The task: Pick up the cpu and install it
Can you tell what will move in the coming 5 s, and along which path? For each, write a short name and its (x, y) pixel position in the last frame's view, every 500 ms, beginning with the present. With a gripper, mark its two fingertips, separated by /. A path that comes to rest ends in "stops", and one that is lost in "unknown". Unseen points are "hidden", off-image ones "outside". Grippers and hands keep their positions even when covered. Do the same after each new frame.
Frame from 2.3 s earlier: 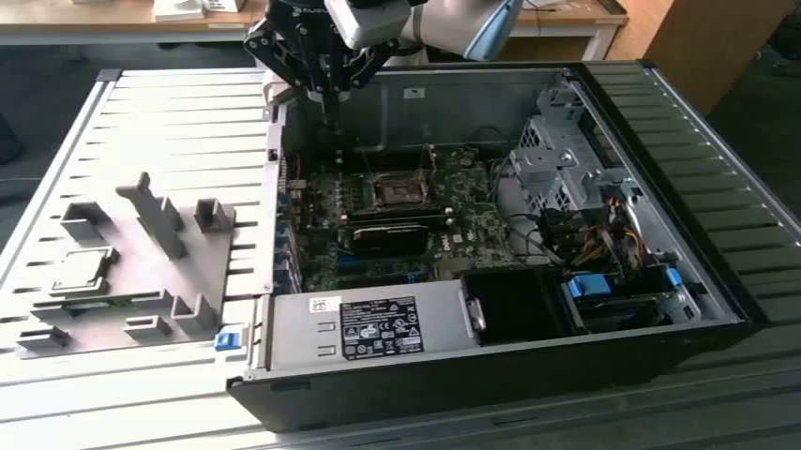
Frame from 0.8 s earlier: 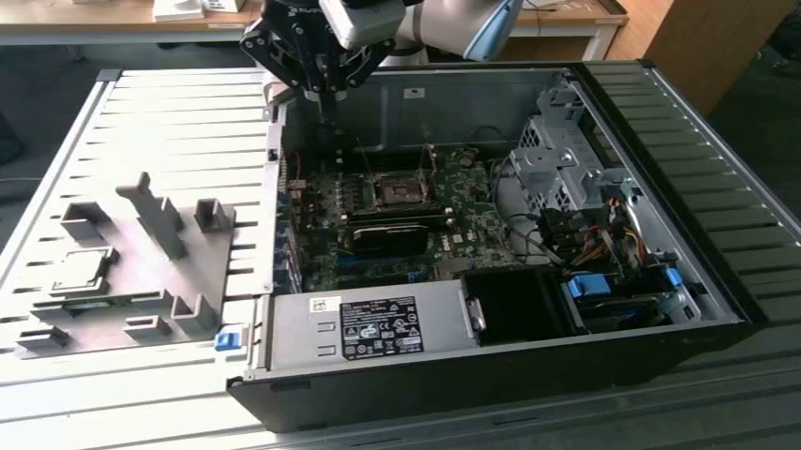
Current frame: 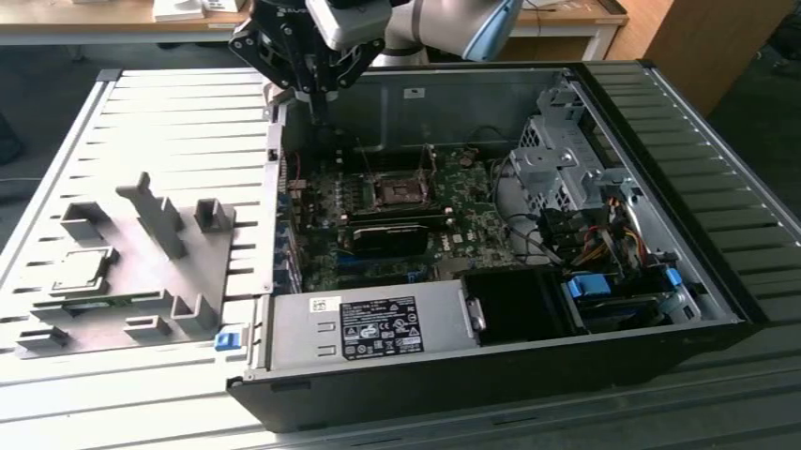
gripper: (325, 135)/(324, 135) (319, 136)/(318, 136) (314, 136)/(314, 136) (310, 136)/(310, 136) (307, 137)/(306, 137) (303, 137)/(303, 137) (300, 137)/(299, 137) (296, 137)/(296, 137) (293, 138)/(292, 138) stops

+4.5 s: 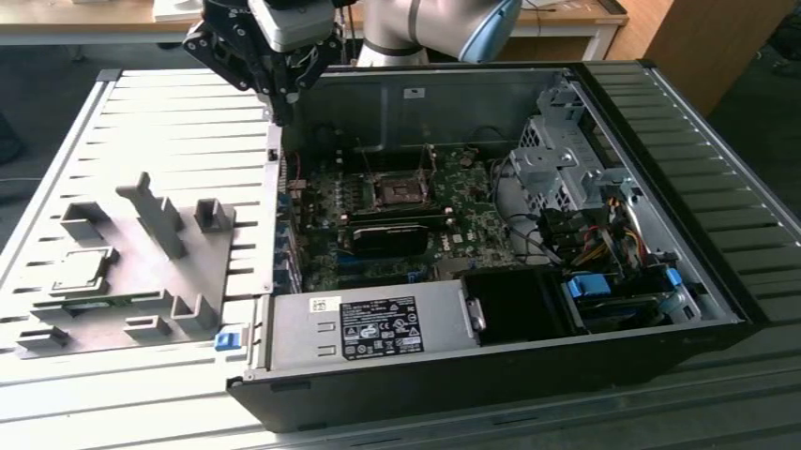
gripper: (290, 138)/(289, 138) (287, 138)/(286, 138) (284, 138)/(283, 138) (281, 139)/(280, 139) (278, 139)/(278, 139) (275, 139)/(275, 139) (273, 139)/(272, 139) (270, 139)/(269, 139) (267, 140)/(266, 140) stops

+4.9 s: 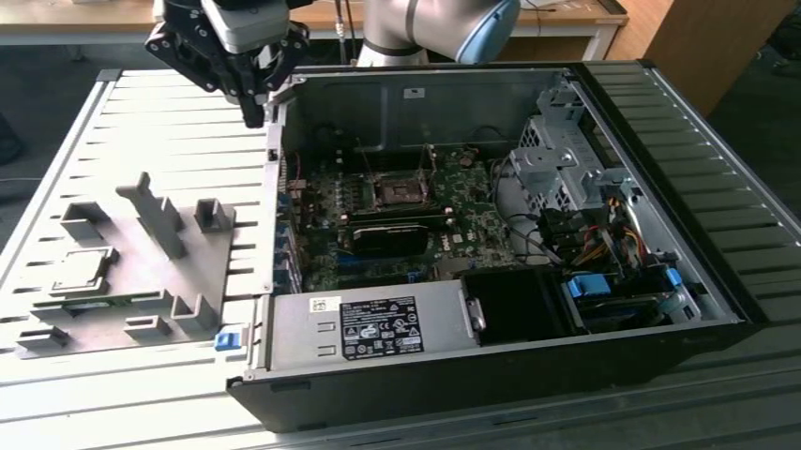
gripper: (261, 140)/(261, 140) (258, 140)/(258, 140) (255, 140)/(254, 141) (249, 141)/(249, 141) (244, 141)/(243, 141) (239, 142)/(239, 142) (236, 142)/(235, 142) (232, 142)/(231, 142) (228, 142)/(228, 142) (224, 143)/(224, 143) (220, 143)/(219, 143)

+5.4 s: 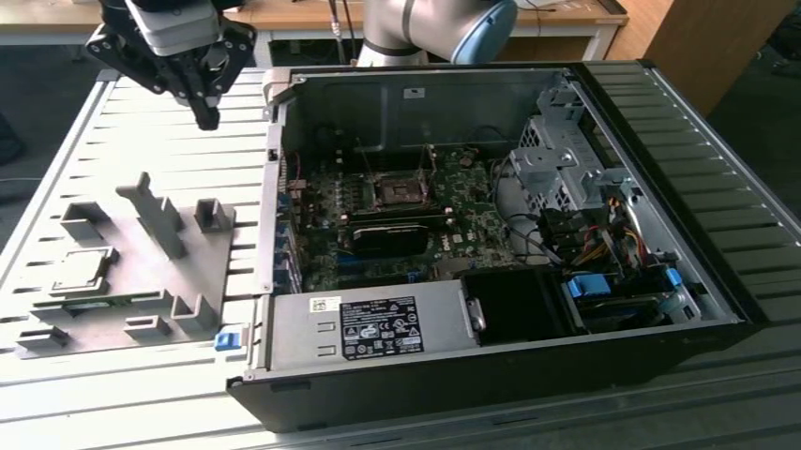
gripper: (217, 143)/(216, 143) (212, 144)/(212, 144) (208, 144)/(208, 144) (204, 144)/(203, 144) (199, 145)/(199, 145) (195, 145)/(194, 145) (191, 145)/(190, 145) (186, 146)/(186, 146) (182, 146)/(181, 146) (178, 146)/(177, 146) (174, 147)/(173, 147)

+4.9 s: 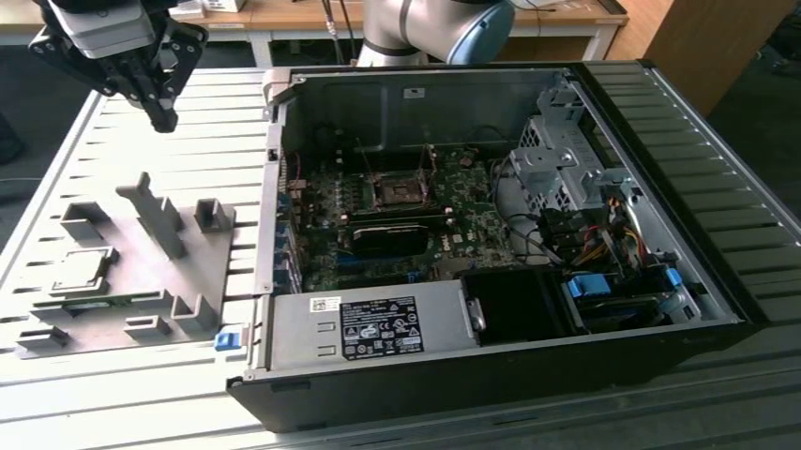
gripper: (175, 147)/(174, 147) (170, 147)/(169, 147) (164, 148)/(163, 148) (160, 148)/(159, 148) (157, 148)/(156, 148) (154, 149)/(153, 149) (150, 149)/(149, 149) (145, 150)/(145, 150) (140, 150)/(140, 150) (135, 150)/(135, 150) (131, 151)/(130, 151)

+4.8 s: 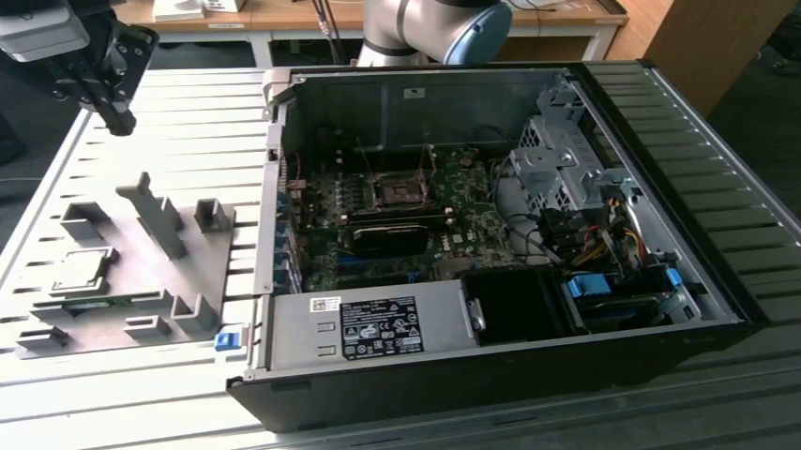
gripper: (133, 151)/(132, 151) (128, 151)/(128, 151) (122, 152)/(122, 152) (114, 153)/(113, 153) (107, 154)/(107, 154) (101, 155)/(100, 155) (91, 156)/(91, 156) (81, 157)/(80, 157) (69, 158)/(68, 158) (53, 159)/(53, 159) (41, 162)/(40, 162)

